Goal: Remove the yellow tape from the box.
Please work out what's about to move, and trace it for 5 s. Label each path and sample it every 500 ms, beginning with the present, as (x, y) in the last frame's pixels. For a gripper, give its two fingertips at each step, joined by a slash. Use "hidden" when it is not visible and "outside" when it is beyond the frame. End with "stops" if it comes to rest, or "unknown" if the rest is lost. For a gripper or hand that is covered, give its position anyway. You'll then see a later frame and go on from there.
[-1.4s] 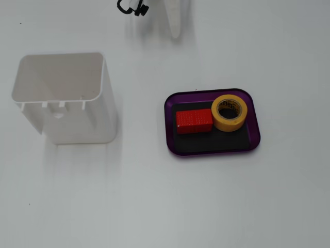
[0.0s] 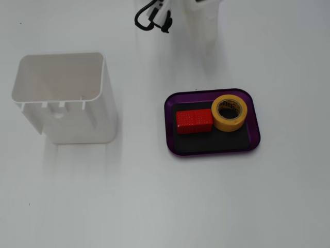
yellow tape roll: (229, 113) (229, 113) (229, 113) (229, 112) (229, 111) (229, 105) (227, 82) (225, 59) (211, 61) (197, 62) (197, 62)
white robot gripper: (211, 51)/(202, 45) (222, 82)/(207, 68) (226, 102)/(210, 84) (227, 109)/(211, 92) (227, 112)/(212, 95) (227, 108)/(212, 94) (224, 82)/(213, 71) (221, 56)/(214, 49) (208, 58)/(203, 50) (195, 60)/(191, 52) (201, 57)/(190, 41)

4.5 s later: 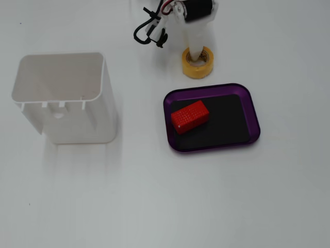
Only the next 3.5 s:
white robot gripper: (195, 60)/(191, 52) (201, 57)/(190, 41) (203, 13)/(190, 11) (181, 37)/(176, 33) (171, 43)/(170, 39) stops

